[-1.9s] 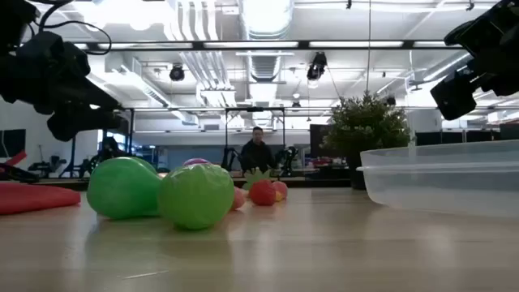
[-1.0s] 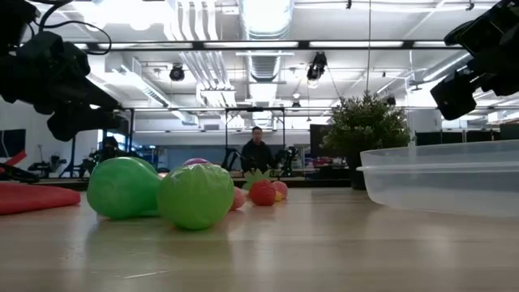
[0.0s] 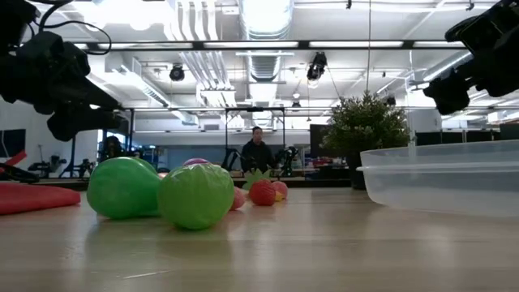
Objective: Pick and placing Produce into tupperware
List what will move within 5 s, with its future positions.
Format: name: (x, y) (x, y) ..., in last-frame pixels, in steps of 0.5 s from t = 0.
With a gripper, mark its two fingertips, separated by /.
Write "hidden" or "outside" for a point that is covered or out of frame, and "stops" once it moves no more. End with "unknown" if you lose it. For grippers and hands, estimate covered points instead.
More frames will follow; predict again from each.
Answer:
robot's left gripper: (117, 126)/(115, 108) (117, 126)/(115, 108) (122, 118)/(121, 97) (127, 100)/(126, 74) (134, 60)/(128, 28) (133, 38)/(124, 5) (136, 31)/outside (142, 61)/(138, 28) (133, 76)/(129, 41) (127, 82)/(122, 45) (124, 81)/(119, 43)
robot's right gripper: (453, 77)/(424, 94) (434, 53)/(413, 78) outside/(408, 15) outside/(408, 15) outside outside/(409, 20) outside/(367, 26) (324, 117)/(342, 126) (269, 152)/(300, 161) (261, 192)/(288, 194) (257, 182)/(284, 185)

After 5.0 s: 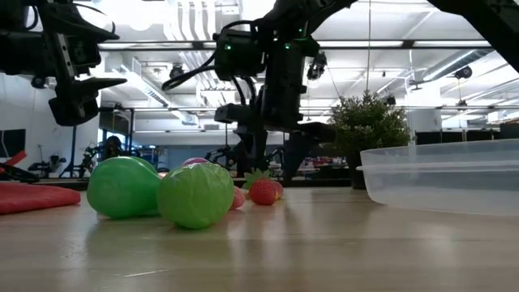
small pink toy fruit: (274, 191) (277, 191) (279, 191) (279, 191) (277, 187) (334, 187) (352, 188) (346, 187) (345, 187) (366, 164) (400, 125)
yellow toy banana: (261, 195) (260, 195) (257, 195) (251, 195) stops
robot's left gripper: (124, 81)/(119, 43) (124, 83)/(118, 45) (123, 90)/(118, 52) (122, 92)/(117, 54) stops
robot's right gripper: (257, 182)/(284, 185) (265, 187)/(288, 188) (265, 191)/(288, 192) (270, 195)/(288, 196) (270, 194)/(280, 194) (326, 108)/(342, 109) (389, 112)/(413, 114) (338, 154)/(362, 155) (328, 189)/(353, 188) (335, 197)/(349, 196) (338, 172)/(346, 172)

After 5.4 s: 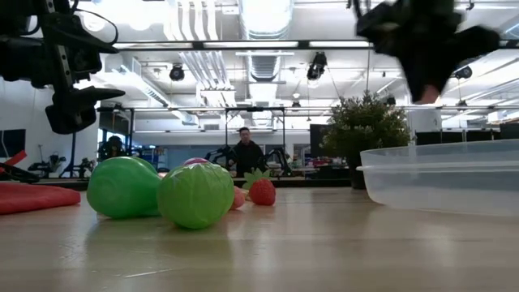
small pink toy fruit: (427, 94) (470, 159) (487, 185) stops
red toy strawberry: (261, 189) (261, 189) (261, 189) (261, 189) (297, 182) (357, 171) (416, 160) (445, 172) (448, 183) stops
robot's right gripper: (417, 105)/(429, 106) (419, 158)/(439, 160) (309, 131)/(336, 140) (252, 175)/(283, 181) (254, 205)/(275, 205) (308, 117)/(320, 117) (392, 145)/(409, 146) (425, 181)/(451, 176) (292, 151)/(316, 155) (246, 182)/(271, 185) (238, 199)/(261, 199)

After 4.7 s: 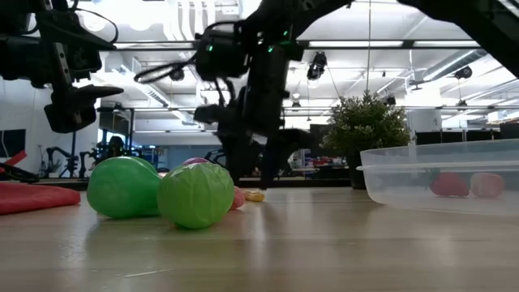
yellow toy banana: (249, 195) (252, 195) (254, 190) (255, 170) (295, 183) (327, 194) (326, 193) (326, 193) (326, 191) (325, 160) (424, 101)
robot's right gripper: (234, 187)/(259, 191) (244, 200)/(263, 200) (254, 200)/(258, 200) (248, 155)/(250, 155) (291, 88)/(296, 90) (335, 82)/(341, 83) (331, 161)/(343, 157) (320, 193)/(327, 189) (323, 203)/(328, 201) (319, 178)/(319, 178) (411, 98)/(411, 98)

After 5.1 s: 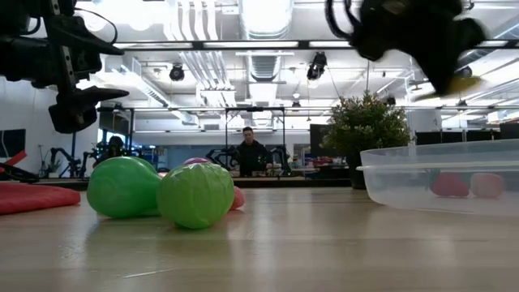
yellow toy banana: (448, 88) (491, 156) (491, 179) (497, 187) (500, 190) stops
robot's left gripper: (126, 94)/(123, 58) (126, 91)/(122, 55) (127, 89)/(123, 53) (127, 89)/(123, 53) (128, 85)/(123, 49) (131, 80)/(126, 44) (128, 81)/(123, 44) (117, 112)/(115, 77) (67, 131)/(58, 112) (59, 125)/(47, 96) (58, 95)/(42, 67)
robot's right gripper: (446, 102)/(446, 102) (508, 167)/(509, 167) (500, 192)/(501, 192) (490, 177)/(495, 176) (398, 126)/(417, 129) (271, 57)/(287, 68) (274, 124)/(289, 129) (239, 145)/(253, 151) (227, 128)/(242, 136) (189, 124)/(206, 139) (173, 143)/(193, 154)

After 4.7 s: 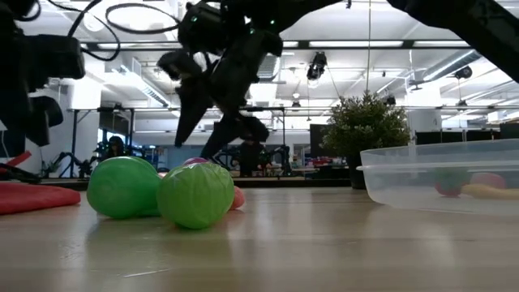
orange toy carrot: (168, 185) (168, 185) (168, 185) (168, 185) (172, 179) (175, 172) (192, 160) (289, 167) (375, 185) (371, 186) (375, 186)
robot's left gripper: (45, 134)/(30, 105) (75, 73)/(65, 52) outside outside outside outside outside outside outside outside outside
robot's right gripper: (178, 146)/(198, 159) (172, 108)/(190, 122) (192, 113)/(209, 125) (176, 131)/(195, 143) (153, 172)/(174, 182) (137, 199)/(159, 203) (180, 171)/(193, 171) (269, 88)/(282, 90) (366, 137)/(380, 127) (365, 143)/(386, 145) (386, 172)/(385, 170)

